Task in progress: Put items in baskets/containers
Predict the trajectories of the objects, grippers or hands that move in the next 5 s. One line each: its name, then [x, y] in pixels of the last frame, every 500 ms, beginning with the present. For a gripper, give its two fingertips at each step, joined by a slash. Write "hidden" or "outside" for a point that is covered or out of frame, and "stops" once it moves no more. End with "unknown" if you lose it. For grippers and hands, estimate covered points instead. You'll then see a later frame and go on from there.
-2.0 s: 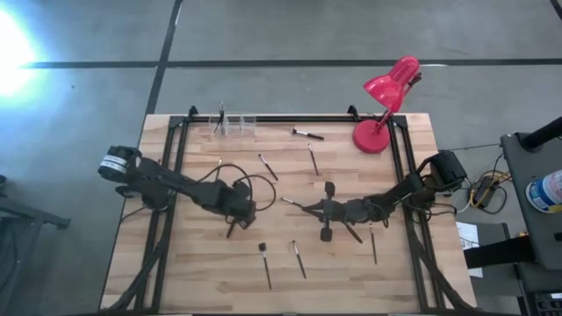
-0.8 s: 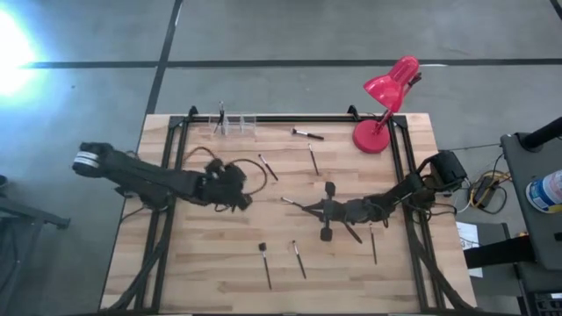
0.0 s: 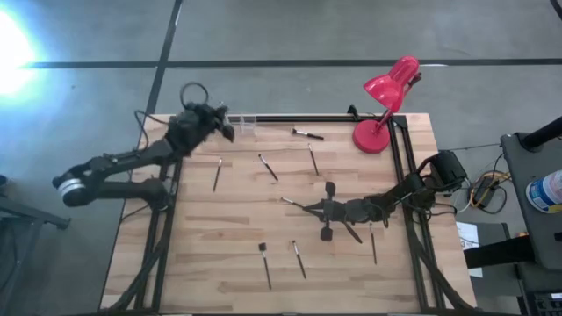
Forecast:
robot's left gripper: [226, 108]/[226, 108] [211, 94]/[211, 94] [214, 96]/[214, 96] [213, 94]/[213, 94] [212, 89]/[212, 89] [212, 91]/[212, 91] [213, 94]/[213, 94] [216, 96]/[216, 96] [216, 99]/[216, 99] [216, 101]/[218, 101] [218, 107]/[218, 107]

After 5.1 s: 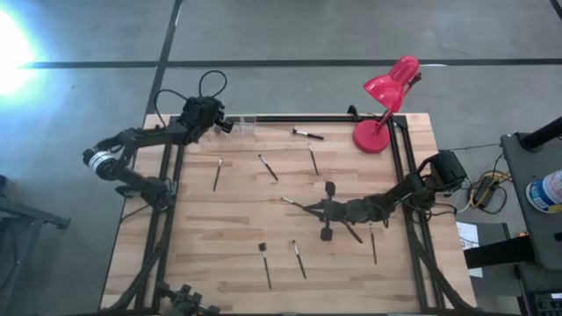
robot's left gripper: [219, 108]/[219, 108] [216, 107]/[216, 107] [247, 149]/[247, 149] [250, 187]/[250, 187] [253, 191]/[253, 191] [257, 193]/[257, 193] [257, 195]/[257, 195] [257, 195]/[257, 195] [257, 195]/[257, 195] [257, 195]/[257, 195] [260, 200]/[260, 200]
robot's right gripper: [302, 209]/[302, 209] [302, 209]/[302, 209] [302, 209]/[302, 209] [300, 201]/[300, 201] [295, 207]/[297, 202] [313, 210]/[317, 203] [360, 228]/[366, 223] [366, 227]/[373, 223] [364, 228]/[370, 226] [365, 229]/[365, 229] [347, 224]/[347, 224]

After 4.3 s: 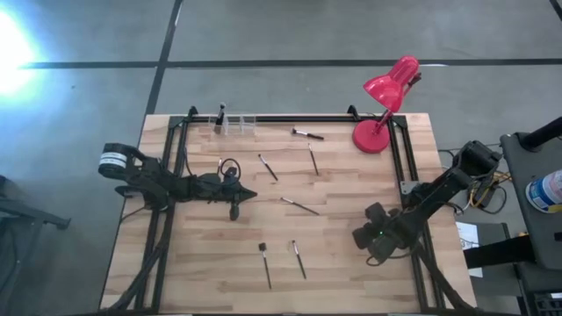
thin black makeup brush: hidden hidden [313, 212] [310, 209] [296, 207] [291, 208] [282, 179] [257, 135] [238, 116] [234, 118] [235, 120]
robot's left gripper: [257, 195]/[257, 195] [257, 195]/[257, 195] [272, 198]/[273, 199] [292, 204]/[291, 210] [293, 203]/[292, 209] [293, 203]/[292, 207] [288, 181]/[288, 181] [261, 127]/[262, 127] [236, 101]/[237, 101] [235, 105]/[236, 106] [231, 108]/[234, 110]
robot's right gripper: [365, 229]/[367, 228] [356, 230]/[356, 229] [326, 217]/[326, 217] [307, 202]/[307, 202] [294, 201]/[294, 201] [289, 203]/[289, 203] [293, 195]/[294, 191] [299, 197]/[300, 196] stops

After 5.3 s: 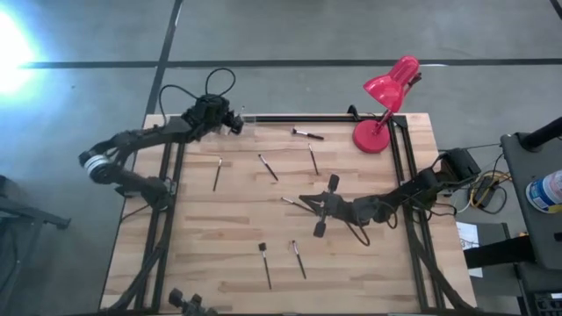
thin black makeup brush: [217, 175] [217, 175] [217, 175] [217, 174] [218, 171] [215, 167] [225, 159] hidden hidden hidden hidden
robot's left gripper: [229, 110]/[233, 112] [228, 150]/[228, 150] [219, 175]/[219, 175] [219, 161]/[222, 163] [219, 158]/[222, 160] [222, 161]/[222, 161] [234, 145]/[234, 145] [236, 117]/[236, 117] [234, 99]/[234, 99] [238, 107]/[238, 107] [233, 108]/[236, 110]
robot's right gripper: [299, 197]/[299, 197] [300, 200]/[300, 200] [302, 214]/[302, 214] stops

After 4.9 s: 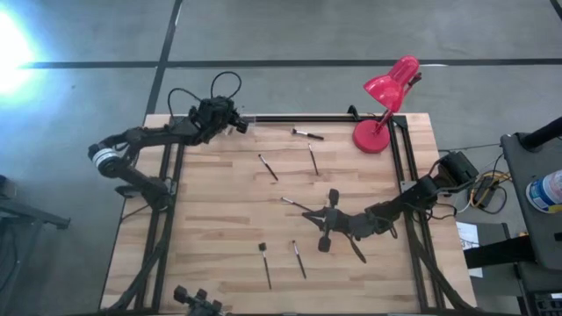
thin black makeup brush: [299, 206] [299, 206] [299, 206] [299, 206] [299, 206] [299, 206] [298, 203] [294, 198] stops
robot's left gripper: [233, 108]/[235, 109] [238, 117]/[239, 118] [248, 163]/[248, 163] [247, 175]/[247, 175] [246, 176]/[246, 176] [246, 176]/[246, 176] [245, 172]/[245, 172] [247, 180]/[247, 180] [251, 180]/[251, 182] [254, 184]/[254, 189] [258, 185]/[258, 191]
robot's right gripper: [302, 214]/[302, 214] [302, 214]/[302, 214] [301, 208]/[301, 208] [296, 202]/[298, 199] [289, 201]/[292, 194] [284, 200]/[286, 194] [283, 199]/[283, 198] [269, 192]/[269, 192] [286, 191]/[286, 191] [303, 202]/[304, 196] [310, 200]/[310, 195]

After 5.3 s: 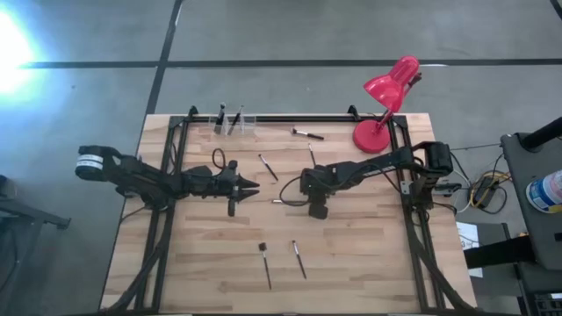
thin black makeup brush: [292, 202] [292, 202] [291, 200] [289, 198] [285, 201] [283, 202] [283, 202] [283, 203] [282, 200] stops
robot's right gripper: [310, 200]/[310, 196] [308, 203]/[309, 197] [309, 203]/[310, 202] [306, 201]/[306, 201] [302, 198]/[302, 198] [300, 206]/[301, 204] [300, 204]/[301, 200] [300, 207]/[301, 202] stops

